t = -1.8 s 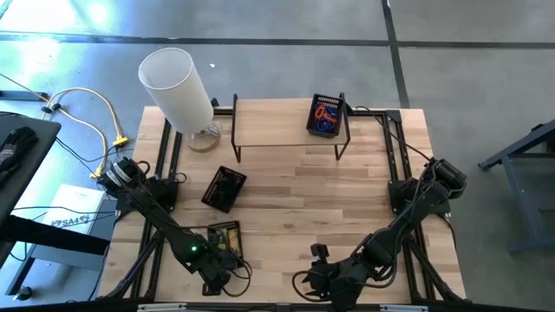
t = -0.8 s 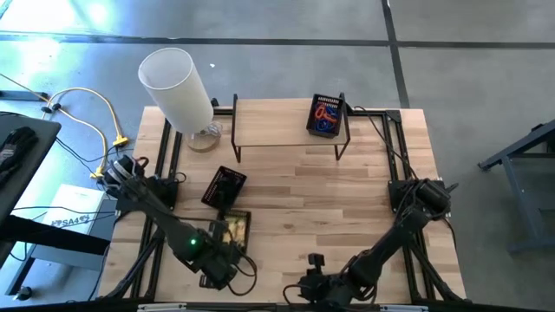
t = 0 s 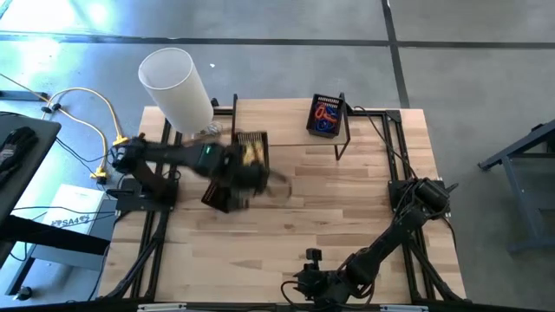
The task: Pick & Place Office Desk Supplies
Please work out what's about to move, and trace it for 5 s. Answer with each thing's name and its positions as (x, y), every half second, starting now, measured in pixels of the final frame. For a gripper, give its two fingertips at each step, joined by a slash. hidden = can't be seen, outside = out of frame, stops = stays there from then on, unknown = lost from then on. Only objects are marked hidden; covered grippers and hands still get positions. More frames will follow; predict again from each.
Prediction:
black basket with yellow items: (252, 156) (259, 125) (256, 122) stops
robot's left gripper: (247, 181)/(247, 181) (259, 144)/(259, 144) (256, 138)/(256, 138) (249, 140)/(249, 140) (248, 140)/(249, 142) (247, 134)/(248, 139) (233, 160)/(234, 166) (218, 207)/(217, 213) (215, 209)/(213, 215) (216, 208)/(215, 213) (218, 206)/(216, 211)

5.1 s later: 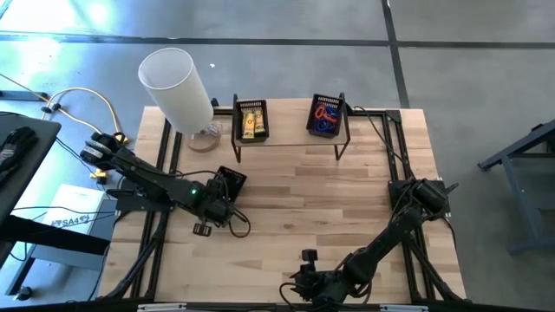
black basket with dark items: (224, 189) (223, 189) (223, 190) (232, 193) (240, 196) (267, 160) (288, 127) (288, 124) (289, 121) stops
robot's left gripper: (218, 206)/(216, 211) (217, 207)/(216, 212) (215, 207)/(214, 212) (217, 214)/(217, 215) (233, 220)/(233, 220) (268, 175)/(268, 175) (286, 152)/(286, 152) (289, 147)/(289, 147) (287, 143)/(287, 143) stops

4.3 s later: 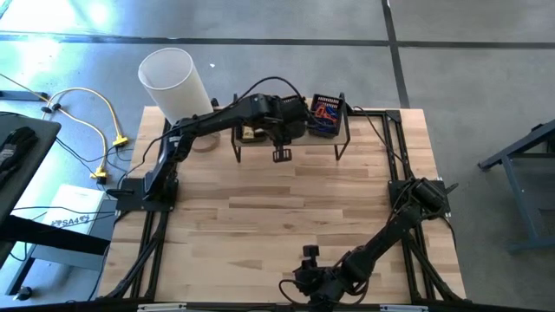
robot's left gripper: (287, 139)/(287, 139) (287, 141)/(287, 141) (284, 142)/(284, 143) (283, 138)/(284, 141) (286, 137)/(287, 143) (284, 122)/(284, 128) (275, 118)/(276, 123) (249, 146)/(250, 153) (201, 185)/(201, 191) (201, 187)/(201, 193) (211, 200)/(210, 206)
robot's right gripper: (294, 281)/(294, 272) (295, 280)/(295, 271) (295, 279)/(295, 270) (295, 279)/(295, 270) (295, 279)/(295, 270) (294, 279)/(294, 270) (286, 282)/(286, 273) (286, 288)/(286, 279) (286, 274)/(286, 272) (316, 246)/(316, 246) (335, 215)/(335, 215)

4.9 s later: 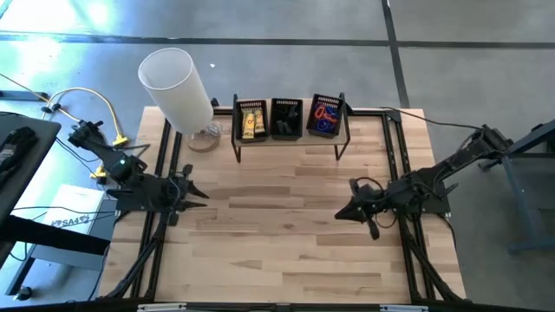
robot's left gripper: (210, 197)/(208, 204) (215, 205)/(213, 212) (220, 213)/(218, 219) (219, 206)/(217, 211) (215, 199)/(212, 205) (214, 200)/(212, 206) (214, 201)/(212, 206) (219, 203)/(216, 209) (222, 191)/(221, 197) stops
robot's right gripper: (333, 219)/(333, 219) (343, 213)/(343, 213) (347, 211)/(347, 211) (349, 213)/(349, 213) (354, 201)/(354, 201) (357, 208)/(357, 208) (353, 203)/(353, 203) stops

